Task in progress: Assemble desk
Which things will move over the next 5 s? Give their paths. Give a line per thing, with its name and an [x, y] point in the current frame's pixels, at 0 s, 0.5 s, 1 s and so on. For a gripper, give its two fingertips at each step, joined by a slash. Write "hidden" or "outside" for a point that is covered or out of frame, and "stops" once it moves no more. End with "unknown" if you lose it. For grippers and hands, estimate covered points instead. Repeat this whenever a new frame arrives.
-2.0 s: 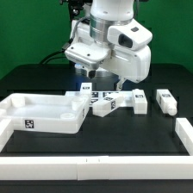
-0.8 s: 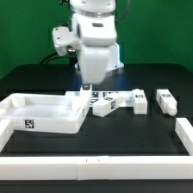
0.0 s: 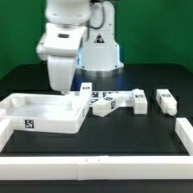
white desk top: [42, 112] [42, 112] [42, 112] [42, 112] [42, 112] [42, 112] [42, 112] [42, 112] [41, 112] [40, 112] [59, 103]
gripper: [69, 91]/[73, 75] [54, 94]/[58, 79] [56, 99]/[61, 81] [44, 99]/[47, 85] [46, 102]/[51, 89] [46, 108]/[52, 94] [45, 108]/[51, 94] [41, 104]/[48, 94] [44, 100]/[44, 98] [41, 98]/[42, 97] [57, 87]/[58, 86]

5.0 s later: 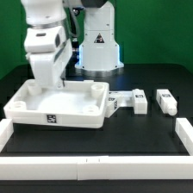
white desk top: [59, 103] [68, 103] [89, 108] [105, 114] [114, 122] [121, 129] [128, 137] [133, 144] stops
gripper: [57, 87]/[58, 86] [68, 89]/[69, 88] [86, 90]/[86, 89] [93, 96]/[93, 95] [103, 107]/[103, 106] [106, 109]/[106, 107] [117, 119]/[116, 118] [118, 126]/[118, 124] [117, 128]/[117, 120] [130, 107]/[136, 93] [135, 105]/[153, 94]

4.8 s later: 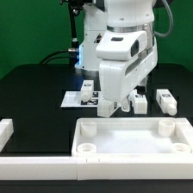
white desk leg: [166, 102] [166, 102] [166, 102] [166, 102] [169, 102] [173, 101] [172, 98] [171, 95] [164, 100] [161, 104] [159, 106]
white desk leg: [140, 102] [140, 102] [140, 102] [140, 102] [140, 102] [140, 102] [140, 102] [140, 102] [136, 102] stops
gripper: [128, 109]/[139, 95] [150, 102]/[174, 94] [153, 99]/[178, 92] [152, 99]/[176, 93] [165, 101]/[190, 96] [171, 104]/outside [174, 101]/[183, 98] [177, 96]/[181, 91] [173, 99]/[169, 94] [171, 101]/[165, 96] [170, 103]/[160, 100]

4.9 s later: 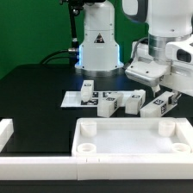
white desk leg: [159, 106] [162, 105] [168, 104] [166, 107] stops
gripper: [171, 103]/[161, 99] [173, 101]/[162, 99] [179, 99]/[168, 97] [177, 101]/[164, 99] [182, 94]/[158, 87] [185, 94]/[165, 85] [178, 94]/[173, 83] [172, 93]/[183, 83] [169, 89]/outside [164, 89]/outside [159, 91]/[188, 91]

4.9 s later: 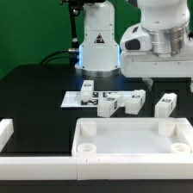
white desk leg: [166, 107] [166, 107] [166, 107] [166, 107] [166, 107] [167, 107] [168, 94] [167, 89] [170, 89] [174, 84] [179, 79]
gripper: [158, 91]/[187, 92] [156, 96]/[185, 97] [158, 101]/[186, 102] [151, 102]/[178, 103] [152, 104]/[178, 106] [157, 105]/[173, 106] [159, 94]/[171, 94] [161, 80]/[174, 79] [156, 64]/[171, 60] [154, 68]/[169, 65] [167, 59]/[184, 55]

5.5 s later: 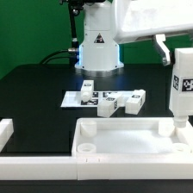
white desk leg: [184, 86] [184, 93] [185, 98] [187, 102] [187, 108] [186, 116] [185, 120] stops
gripper: [173, 64]/[190, 62] [172, 70]/[189, 68] [175, 78]/[191, 75] [178, 79]/outside [175, 86]/[191, 83] [176, 93]/[191, 90] [175, 97]/[191, 94] [175, 98]/[191, 94] [169, 88]/outside [175, 88]/outside [178, 87]/outside

